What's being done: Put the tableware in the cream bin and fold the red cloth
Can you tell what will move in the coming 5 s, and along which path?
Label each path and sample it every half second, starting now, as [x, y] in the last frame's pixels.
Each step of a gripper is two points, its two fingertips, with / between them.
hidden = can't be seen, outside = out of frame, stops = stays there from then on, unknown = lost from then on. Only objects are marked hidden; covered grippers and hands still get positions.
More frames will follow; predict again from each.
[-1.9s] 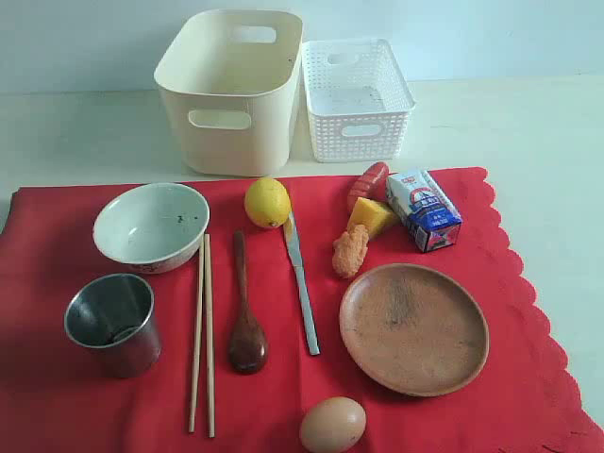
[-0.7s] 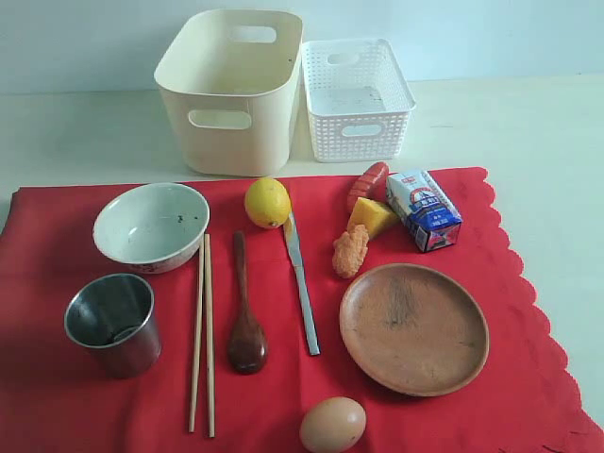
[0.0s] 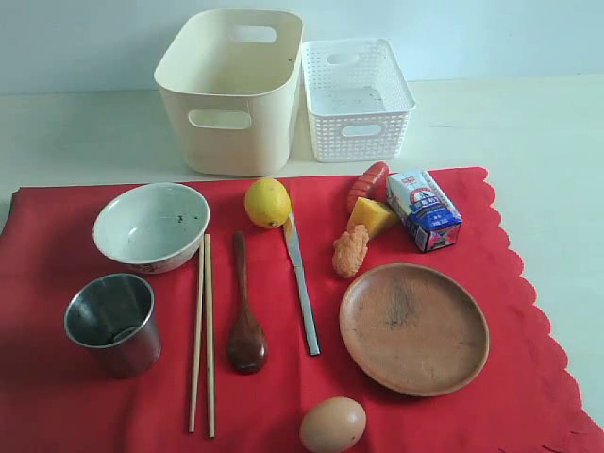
black robot gripper: outside outside outside outside outside outside outside outside outside [545, 218]/[545, 203] [516, 225]/[516, 211]

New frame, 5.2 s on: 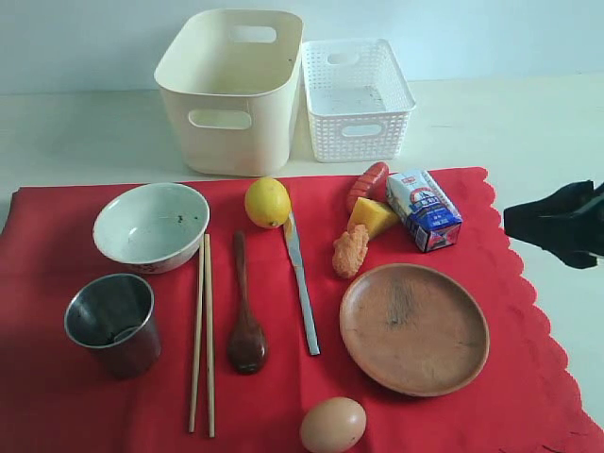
orange fried chicken piece: [350, 251] [350, 251] [350, 251] [350, 251] [350, 251] [350, 251] [350, 251] [346, 224] [294, 248] stops
black robot gripper: [505, 228]/[505, 214] [451, 263]/[447, 248] [428, 258]/[423, 244] [391, 238]/[399, 225] [348, 256]/[389, 243] [333, 259]/[379, 249] [334, 266]/[372, 258] [330, 236]/[366, 230] [339, 180]/[354, 175] [311, 218]/[327, 207] [311, 267]/[314, 234]

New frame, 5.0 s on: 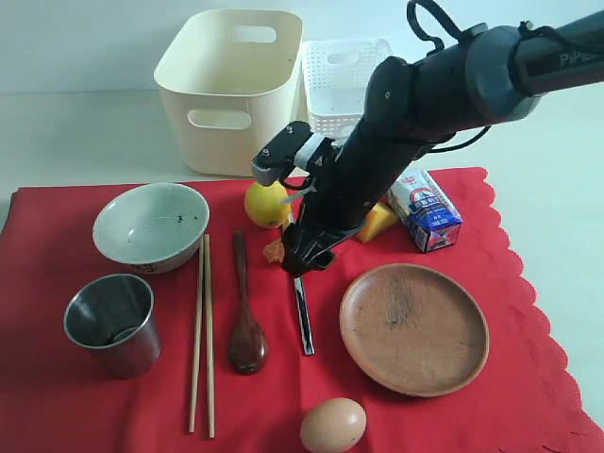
orange fried chicken piece: [294, 248] [304, 246] [312, 259] [328, 270] [330, 272] [334, 268] [337, 260] [335, 172] [347, 72] [353, 84] [353, 98]
black robot gripper: [311, 270]/[313, 236] [310, 258]/[311, 235] [311, 223]/[315, 210] [311, 185]/[318, 175] [313, 237]/[347, 217] [317, 264]/[355, 243] [321, 280]/[358, 259] [314, 190]/[355, 172] [326, 86]/[368, 75] [336, 96]/[373, 88] [337, 108]/[374, 100]

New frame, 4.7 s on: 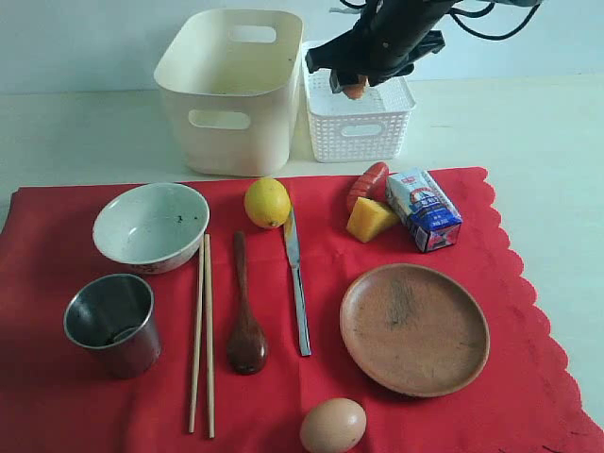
orange fried chicken piece: [353, 82] [354, 105] [351, 123] [349, 131] stops
black robot gripper: [335, 93]/[373, 85] [339, 115]/[374, 108] [338, 124]/[381, 115] [341, 106]/[393, 95] [339, 72]/[392, 61] [315, 53]/[368, 45] [291, 34]/[344, 28] [257, 94]/[305, 85] [234, 170]/[279, 154] [237, 191]/[286, 170] [241, 200]/[290, 179]

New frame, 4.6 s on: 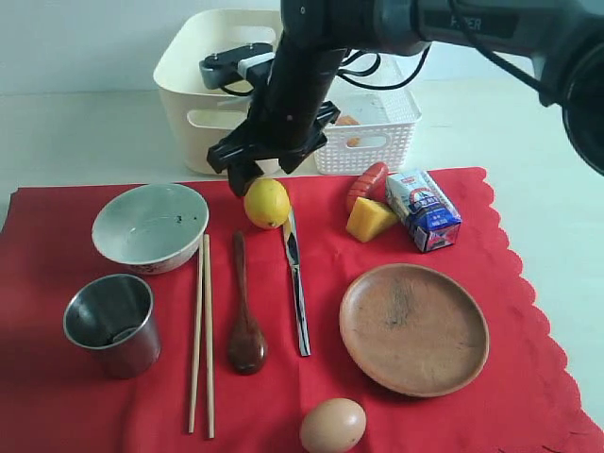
yellow lemon: [267, 203] [269, 197] [270, 191] [266, 156] [273, 86] [317, 36] [373, 20] [379, 94] [378, 106] [381, 112] [383, 118]
black robot gripper: [238, 195]/[288, 173] [242, 201]/[291, 180] [246, 206]/[293, 188] [241, 176]/[289, 156] [244, 105]/[297, 81] [287, 52]/[340, 30] [346, 30]/[401, 19] [358, 105]/[404, 94] [357, 116]/[403, 106] [366, 96]/[414, 85] [376, 76]/[425, 65]

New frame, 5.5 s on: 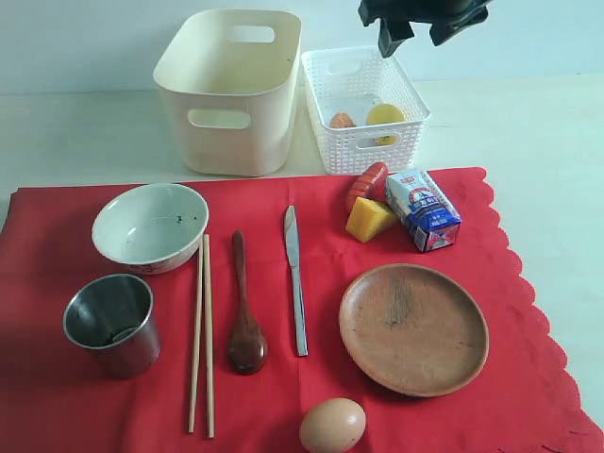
blue and white milk carton: [424, 210] [424, 210] [424, 210] [424, 210] [424, 210] [426, 210] [428, 210] [436, 117] [424, 60] [385, 56] [353, 53]
black robot gripper: [385, 57]/[436, 44] [387, 74]/[438, 62] [391, 96]/[442, 84] [406, 156]/[455, 143] [416, 210]/[465, 195] [415, 225]/[464, 207] [414, 240]/[463, 219] [415, 151]/[470, 130] [400, 95]/[457, 77] [362, 87]/[412, 75] [332, 81]/[377, 74]

